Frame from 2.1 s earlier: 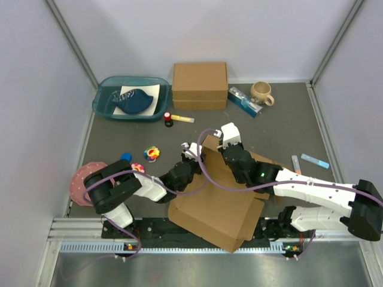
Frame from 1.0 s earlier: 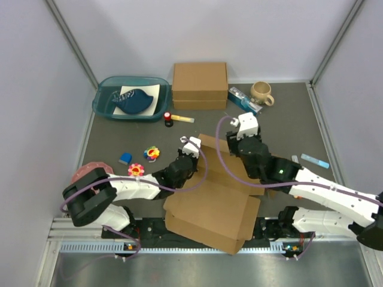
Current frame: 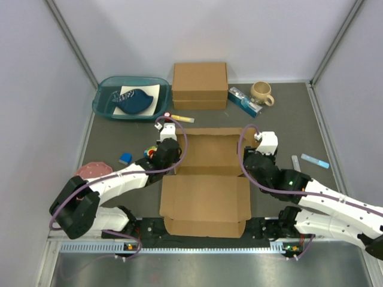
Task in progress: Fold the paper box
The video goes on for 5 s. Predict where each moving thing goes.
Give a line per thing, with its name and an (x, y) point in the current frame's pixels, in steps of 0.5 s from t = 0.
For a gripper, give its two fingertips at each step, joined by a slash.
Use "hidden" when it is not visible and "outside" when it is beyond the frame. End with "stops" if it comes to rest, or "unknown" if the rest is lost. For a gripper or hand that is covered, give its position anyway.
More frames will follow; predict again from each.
robot's right gripper: (246, 155)/(260, 155) (243, 166)/(255, 167) (242, 166)/(243, 166) (230, 169)/(235, 168) (234, 147)/(250, 144) (249, 136)/(252, 136) (240, 143)/(249, 143) (253, 148)/(266, 148) (254, 153)/(254, 153) (245, 156)/(245, 156) (232, 159)/(240, 158)

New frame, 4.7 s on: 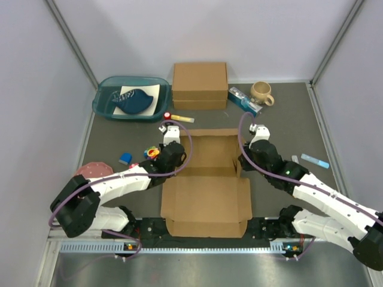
brown paper box with flaps: (208, 183) (209, 185) (209, 185) (209, 185) (210, 184) (212, 182) (213, 180) (214, 180) (215, 181) (215, 175) (216, 170)
robot's left gripper: (176, 150)/(176, 150) (179, 150)/(179, 150) (179, 150)/(179, 150) (179, 150)/(179, 150) (180, 150)/(180, 150) (180, 149)/(180, 149) (180, 146)/(180, 146) (184, 147)/(184, 147) (183, 148)/(183, 148) (183, 148)/(183, 148) (185, 142)/(185, 142)
robot's right gripper: (239, 158)/(239, 158) (231, 159)/(243, 157) (248, 145)/(264, 144) (257, 155)/(266, 156) (242, 157)/(254, 158) (236, 151)/(249, 151) (240, 146)/(243, 146) (240, 146)/(245, 146) (243, 144)/(245, 144) (245, 147)/(245, 147) (248, 143)/(248, 143)

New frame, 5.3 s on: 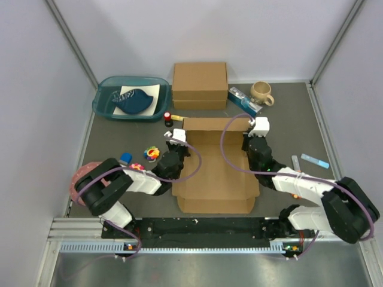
robot's left gripper: (185, 134)/(185, 134) (186, 138)/(186, 138) (183, 138)/(183, 138) (183, 137)/(183, 137) (183, 137)/(183, 137) (177, 142)/(189, 143) (180, 144)/(194, 150) (175, 135)/(193, 140) (184, 129)/(191, 127) (186, 134)/(192, 133) (186, 133)/(191, 132)
robot's right gripper: (248, 132)/(248, 132) (244, 141)/(251, 141) (237, 150)/(256, 149) (239, 146)/(257, 144) (238, 129)/(252, 132) (237, 131)/(248, 133) (238, 132)/(250, 133) (239, 133)/(251, 135) (240, 134)/(251, 135) stops

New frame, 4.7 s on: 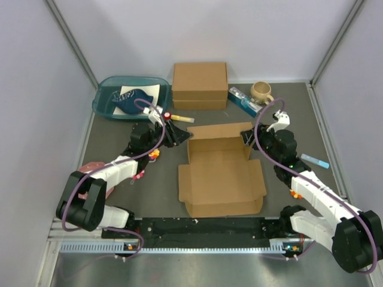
robot's left gripper: (186, 135)/(192, 134) (185, 132)/(190, 132) (186, 130)/(190, 130) (186, 130)/(190, 130) (186, 133)/(190, 133) (188, 133)/(191, 133) (187, 134)/(190, 134) (187, 134)/(190, 134) (182, 135)/(189, 134) (170, 137)/(183, 135) (160, 133)/(173, 130)
robot's right gripper: (242, 133)/(253, 134) (243, 134)/(256, 136) (245, 128)/(260, 131) (247, 129)/(254, 131) (250, 136)/(255, 138) (251, 133)/(255, 135) (249, 138)/(253, 141) (250, 138)/(254, 142) (250, 143)/(261, 149) (256, 137)/(273, 141) (226, 144)/(243, 134)

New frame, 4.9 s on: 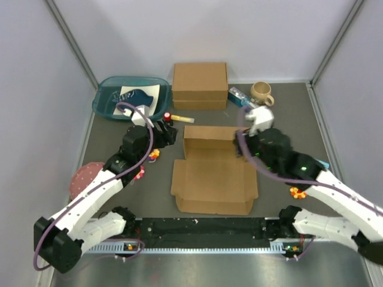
brown paper box with flaps: (215, 171) (215, 171) (215, 171) (216, 165) (219, 135) (222, 118) (225, 129) (226, 130) (216, 126) stops
robot's left gripper: (162, 132)/(176, 129) (143, 150)/(155, 146) (137, 153)/(150, 148) (135, 155)/(147, 149) (124, 148)/(138, 142) (124, 137)/(136, 132) (143, 142)/(152, 140) (147, 151)/(156, 148) (147, 152)/(157, 149) (139, 150)/(153, 145) (150, 134)/(165, 126)
robot's right gripper: (234, 140)/(252, 133) (219, 148)/(229, 134) (215, 141)/(218, 133) (219, 133)/(219, 133) (230, 111)/(230, 111) (273, 123)/(273, 123) (257, 171)/(257, 171) (238, 170)/(238, 170) (234, 164)/(238, 174) (233, 163)/(245, 173) (238, 154)/(255, 156)

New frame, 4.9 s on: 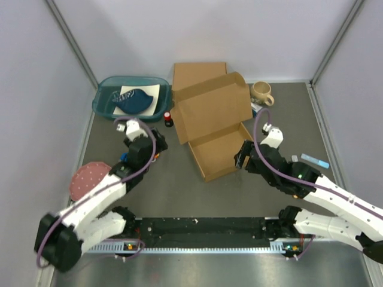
small dark bottle with red cap: (168, 120) hidden (168, 120) (168, 120) (168, 120) hidden hidden hidden hidden hidden (212, 146)
robot's left gripper: (146, 143)/(162, 136) (155, 129)/(168, 120) (150, 130)/(161, 121) (147, 140)/(158, 131) (158, 119)/(169, 111) (161, 119)/(171, 111) (163, 117)/(169, 112) (146, 132)/(152, 127) (163, 127)/(169, 123) (212, 134)/(220, 133) (209, 136)/(222, 138)
robot's right gripper: (236, 156)/(253, 159) (245, 152)/(262, 153) (247, 153)/(265, 153) (244, 154)/(262, 153) (242, 152)/(261, 152) (241, 152)/(259, 151) (241, 153)/(259, 152) (241, 153)/(259, 152) (240, 148)/(259, 146) (243, 146)/(262, 145) (247, 148)/(266, 147)

